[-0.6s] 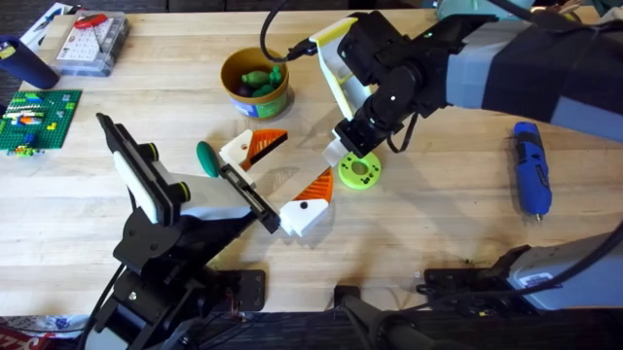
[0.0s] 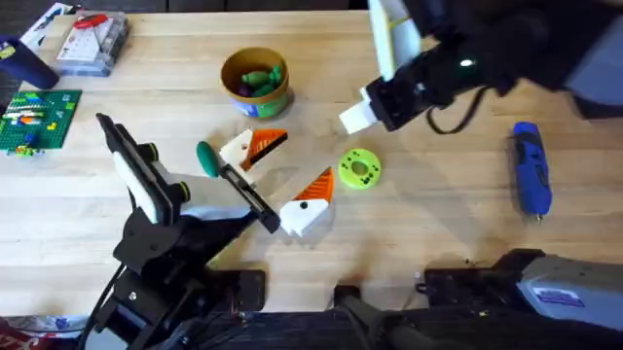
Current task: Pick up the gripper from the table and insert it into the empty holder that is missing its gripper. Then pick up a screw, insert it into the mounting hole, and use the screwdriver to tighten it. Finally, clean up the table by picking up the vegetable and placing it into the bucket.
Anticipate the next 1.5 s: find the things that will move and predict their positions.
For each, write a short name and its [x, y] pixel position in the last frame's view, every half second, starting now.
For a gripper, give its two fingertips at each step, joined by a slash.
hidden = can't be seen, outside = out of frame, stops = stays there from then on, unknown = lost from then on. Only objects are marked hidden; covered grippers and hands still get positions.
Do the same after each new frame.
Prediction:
right gripper: [354, 130]/[349, 119] [389, 152]/[386, 139] [364, 182]/[360, 171] [360, 189]/[355, 179]

